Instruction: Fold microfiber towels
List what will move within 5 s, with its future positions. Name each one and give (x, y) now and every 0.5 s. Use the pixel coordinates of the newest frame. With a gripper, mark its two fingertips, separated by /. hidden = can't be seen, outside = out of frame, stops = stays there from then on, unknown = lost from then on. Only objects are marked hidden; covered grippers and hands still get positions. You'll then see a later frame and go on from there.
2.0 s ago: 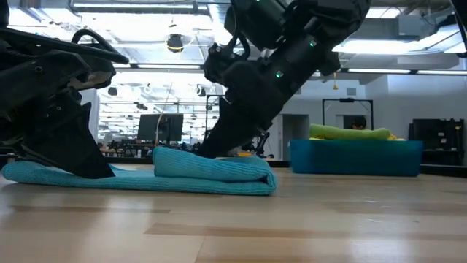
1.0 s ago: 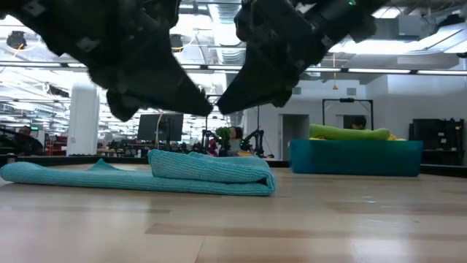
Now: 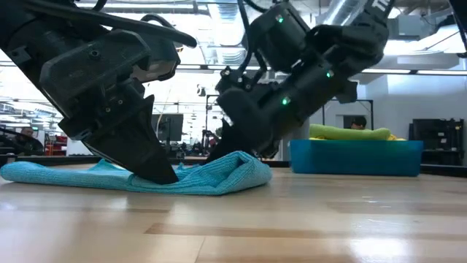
light blue microfiber towel: (150, 176) (156, 176) (162, 176) (169, 178) (170, 181) (171, 181) (174, 181) (177, 181) stops
robot's left gripper: (172, 189)/(172, 189) (167, 193)/(167, 193) (169, 191)/(169, 191) (188, 96)/(188, 96) (219, 155)/(219, 155) (207, 166)/(207, 166) (184, 140)/(184, 140) (119, 106)/(119, 106) (62, 139)/(76, 131) (27, 180)/(47, 172) (47, 185)/(53, 183)
robot's right gripper: (202, 175)/(207, 175) (197, 96)/(202, 102) (219, 183)/(226, 185) (221, 169)/(229, 174) (238, 163)/(242, 167) (247, 187)/(249, 187) (220, 133)/(226, 134) (214, 175)/(219, 174) (206, 52)/(212, 60) (211, 52)/(216, 60) (219, 41)/(224, 53)

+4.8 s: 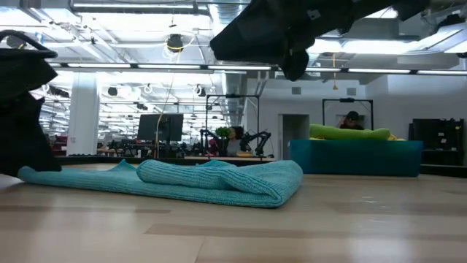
light blue microfiber towel: (178, 183) (179, 180) (190, 159) (219, 154) (225, 166) (230, 177) (229, 179) (216, 185) (216, 185) (223, 186) (228, 187)
robot's left gripper: (42, 186)/(58, 181) (55, 162)/(55, 162) (160, 89)/(160, 89) (242, 87)/(242, 87) (263, 110)/(266, 107) (270, 100)/(294, 60) (184, 83)/(192, 69) (190, 103)/(197, 93) (192, 182)/(199, 176) (196, 196)/(204, 189) (204, 187)/(213, 178)
robot's right gripper: (212, 47)/(217, 57) outside/(258, 3) outside outside outside (300, 7)/(300, 19) (268, 118)/(270, 127) (227, 100)/(234, 115) (279, 178)/(288, 177) (296, 75)/(309, 93) (333, 153)/(377, 182)

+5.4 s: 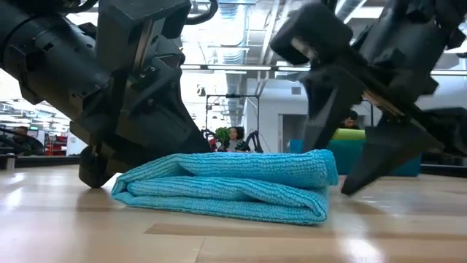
light blue microfiber towel: (229, 188) (231, 188) (266, 175) (307, 99) (326, 94) (340, 110) (344, 117) (346, 122) (347, 124) stops
robot's left gripper: (206, 186)/(215, 176) (209, 183)/(219, 172) (220, 93)/(226, 72) (198, 8)/outside (183, 38)/(187, 26) (177, 48)/(181, 36) (176, 48)/(180, 37) (174, 48)/(178, 36) (176, 49)/(180, 38) (168, 58)/(172, 48) (172, 56)/(176, 46)
robot's right gripper: (305, 165)/(350, 191) (285, 193)/(326, 212) (306, 174)/(309, 175) (308, 75)/(309, 75) (332, 68)/(332, 68) (338, 88)/(339, 88) (344, 109)/(350, 111) (342, 94)/(366, 105) (348, 82)/(367, 90) (348, 123)/(364, 129) (320, 103)/(333, 107)

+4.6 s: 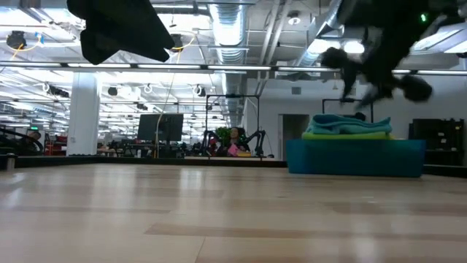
robot's left gripper: (168, 58)/(172, 48) (171, 57)/(175, 48) (172, 59)/(175, 51) outside outside (137, 8)/outside (142, 50)/(137, 41) (127, 58)/(119, 48) (124, 90)/(123, 84) (115, 64)/(110, 55) (111, 78)/(107, 70)
robot's right gripper: (341, 104)/(357, 110) (315, 117)/(328, 120) (319, 95)/(330, 97) outside (380, 52)/(383, 59) outside (376, 57)/(376, 58) (370, 76)/(371, 78) stops

